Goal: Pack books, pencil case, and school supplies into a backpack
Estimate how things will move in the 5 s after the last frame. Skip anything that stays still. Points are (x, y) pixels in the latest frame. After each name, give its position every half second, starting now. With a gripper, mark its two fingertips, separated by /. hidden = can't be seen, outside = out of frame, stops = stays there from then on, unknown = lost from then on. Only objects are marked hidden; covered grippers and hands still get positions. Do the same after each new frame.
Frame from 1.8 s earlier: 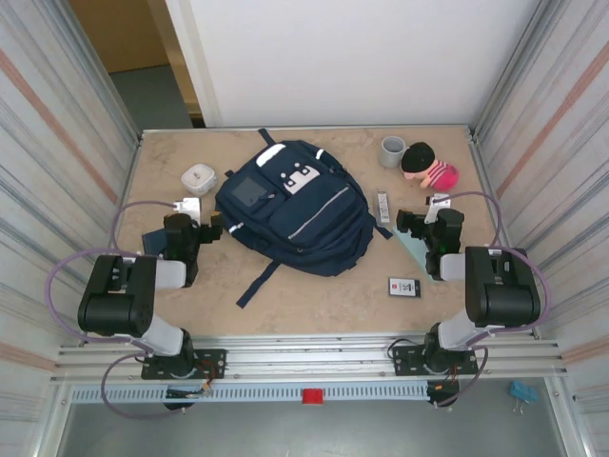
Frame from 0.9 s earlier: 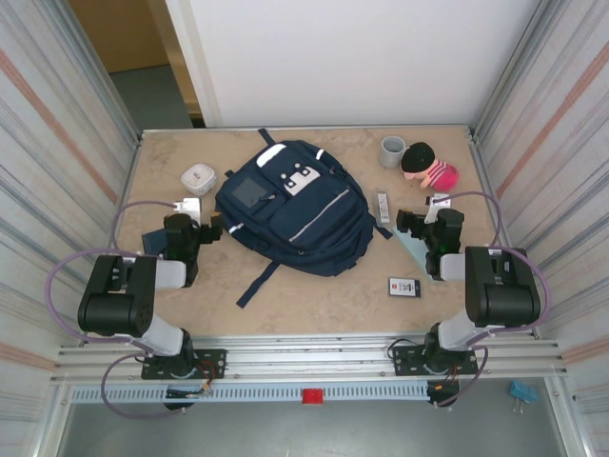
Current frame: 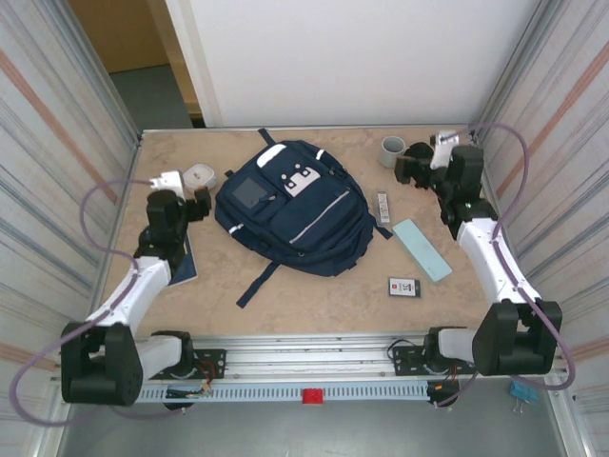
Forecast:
navy blue backpack: (296, 208) (296, 208) (294, 219) (297, 224) (296, 228) (291, 235) (287, 239) (285, 239) (283, 237) (273, 232) (265, 236)
left gripper: (209, 201)/(209, 206) (238, 220)/(240, 225) (248, 223)/(250, 228) (254, 217)/(256, 221) (264, 228)/(265, 233) (268, 235)/(269, 240) (284, 239)/(282, 248) (319, 256)/(310, 273) (322, 258)/(315, 271) (291, 235)/(289, 239) (269, 221)/(267, 225)
right gripper: (397, 169)/(396, 174) (324, 193)/(324, 198) (311, 223)/(311, 227) (319, 218)/(319, 223) (320, 224)/(320, 228) (326, 223)/(325, 228) (341, 219)/(340, 224) (350, 233)/(349, 238) (350, 236)/(350, 241) (356, 239)/(355, 244) (354, 238)/(346, 246)

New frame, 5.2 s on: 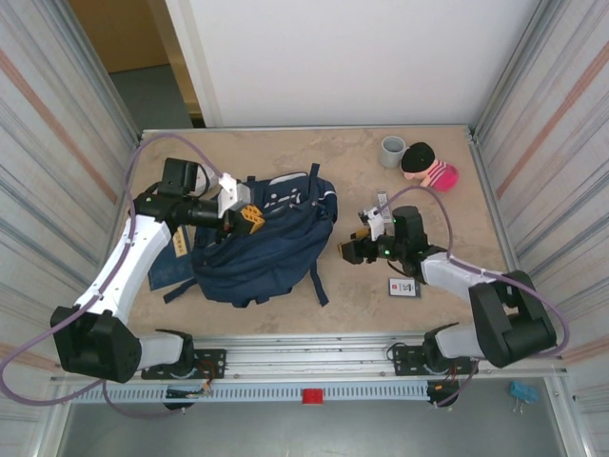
navy blue backpack: (263, 240) (262, 243) (260, 242) (261, 241) (263, 239) (269, 228) (277, 213) (287, 208) (284, 214) stops
left gripper: (264, 221)/(262, 225) (264, 223)/(262, 227) (261, 219)/(259, 223) (261, 219)/(259, 223) (264, 218)/(262, 221) (276, 210)/(274, 214) (299, 205)/(296, 208) (309, 202)/(306, 206) (303, 207)/(300, 211) (301, 210)/(300, 215) (288, 219)/(292, 231)
right gripper: (350, 236)/(339, 248) (334, 232)/(327, 248) (329, 234)/(327, 239) (329, 233)/(327, 237) (328, 233)/(327, 237) (325, 236)/(324, 240) (323, 236)/(323, 241) (308, 235)/(306, 246) (329, 227)/(343, 241) (318, 227)/(329, 239) (313, 226)/(318, 232)

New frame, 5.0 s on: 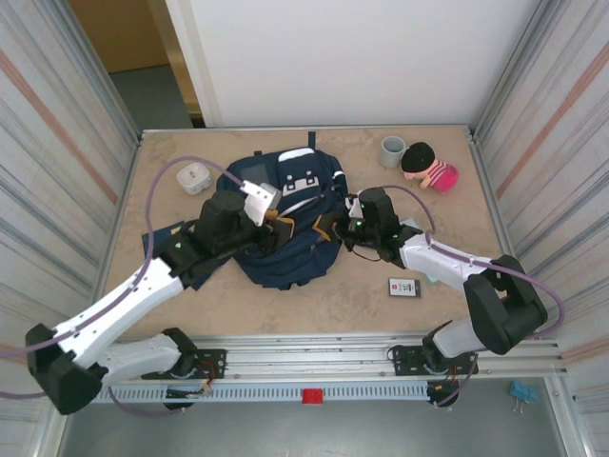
navy blue backpack: (284, 216) (281, 215) (281, 214) (282, 214) (283, 214) (287, 214) (290, 213) (304, 211) (307, 214) stops
left gripper: (287, 217)/(291, 228) (301, 250)/(301, 260) (303, 254)/(302, 263) (302, 249)/(300, 258) (300, 246)/(299, 254) (298, 251)/(297, 257) (296, 257)/(295, 261) (282, 255)/(281, 259) (284, 256)/(283, 260) (286, 255)/(285, 259) (262, 240)/(262, 244)
right gripper: (313, 227)/(319, 232) (308, 223)/(312, 228) (309, 223)/(312, 227) (311, 224)/(315, 227) (315, 225)/(318, 228) (319, 228)/(322, 231) (324, 231)/(327, 233) (342, 214)/(337, 222) (335, 218)/(317, 238) (312, 241)/(303, 260) (307, 250)/(304, 257)

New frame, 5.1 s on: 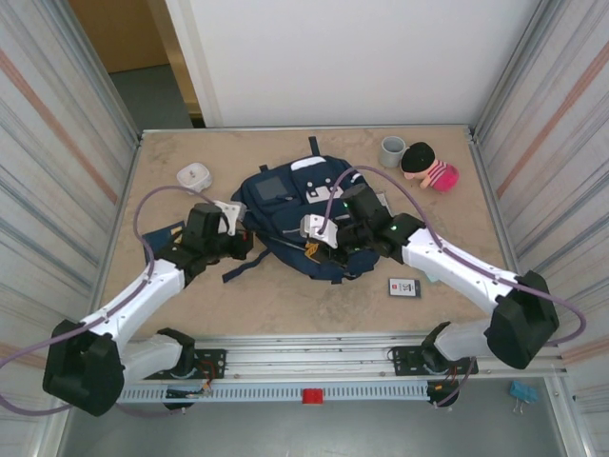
blue book with yellow label: (169, 255) (169, 255) (169, 255) (169, 255) (169, 255) (171, 256) (177, 258) (182, 260) (189, 261) (196, 262) (200, 263)
left gripper: (253, 234)/(253, 238) (248, 222)/(248, 227) (220, 229)/(222, 233) (199, 236)/(202, 240) (200, 241)/(203, 246) (198, 244)/(200, 249) (210, 247)/(213, 252) (222, 250)/(225, 255) (222, 248)/(225, 253) (220, 246)/(222, 251) (213, 249)/(212, 259)
right gripper: (307, 250)/(305, 254) (304, 243)/(303, 247) (274, 233)/(274, 240) (254, 225)/(255, 234) (274, 225)/(275, 233) (287, 217)/(287, 225) (278, 218)/(278, 226) (269, 219)/(270, 227) (259, 220)/(260, 228) (249, 222)/(250, 230) (236, 229)/(238, 236)

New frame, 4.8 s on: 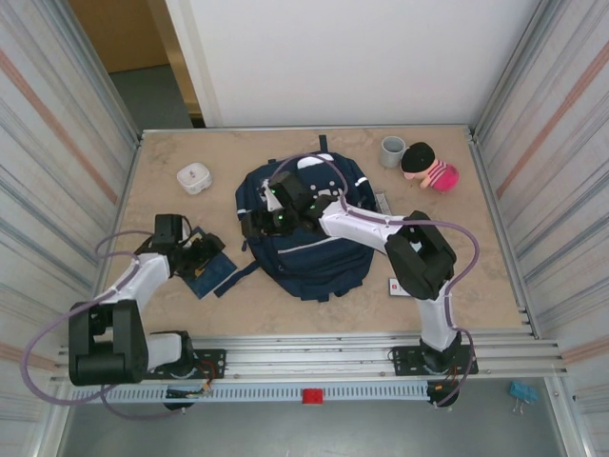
blue book with yellow label: (200, 263) (200, 263) (200, 263) (201, 261) (203, 255) (205, 249) (206, 251) (206, 252) (206, 250) (206, 244) (206, 214)
left gripper: (218, 245)/(221, 249) (206, 255)/(198, 274) (198, 264)/(182, 293) (196, 261)/(181, 288) (198, 252)/(183, 281) (197, 245)/(184, 275) (199, 248)/(188, 280) (201, 255)/(188, 282) (204, 252)/(195, 271) (204, 249)/(201, 256) (205, 226)/(202, 231)
right gripper: (243, 223)/(244, 230) (227, 238)/(229, 245) (215, 251)/(218, 257) (219, 249)/(222, 256) (224, 243)/(227, 250) (226, 240)/(229, 246) (227, 239)/(230, 246) (227, 239)/(230, 246) (227, 239)/(230, 246) (228, 239)/(231, 246) (244, 223)/(245, 232)

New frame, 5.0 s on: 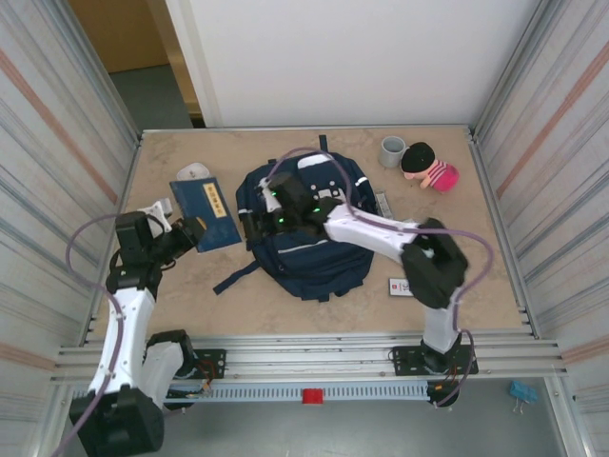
blue book with yellow label: (206, 214) (242, 192) (264, 189) (280, 194) (289, 213) (280, 247) (300, 235) (309, 219) (356, 185) (385, 188) (393, 197)
left gripper: (205, 226)/(202, 231) (234, 208)/(231, 213) (253, 204)/(250, 208) (257, 203)/(260, 214) (237, 205)/(256, 239) (267, 243)/(270, 258) (265, 237)/(269, 240) (275, 221)/(278, 224) (299, 229)/(302, 238) (321, 238)/(319, 252) (335, 245)/(329, 261)
right gripper: (244, 223)/(245, 232) (287, 208)/(286, 215) (291, 205)/(288, 210) (300, 209)/(297, 213) (318, 223)/(315, 227) (311, 248)/(309, 252) (341, 209)/(330, 237) (348, 215)/(332, 234) (375, 202)/(369, 209) (393, 206)/(391, 209) (399, 212)/(396, 216)

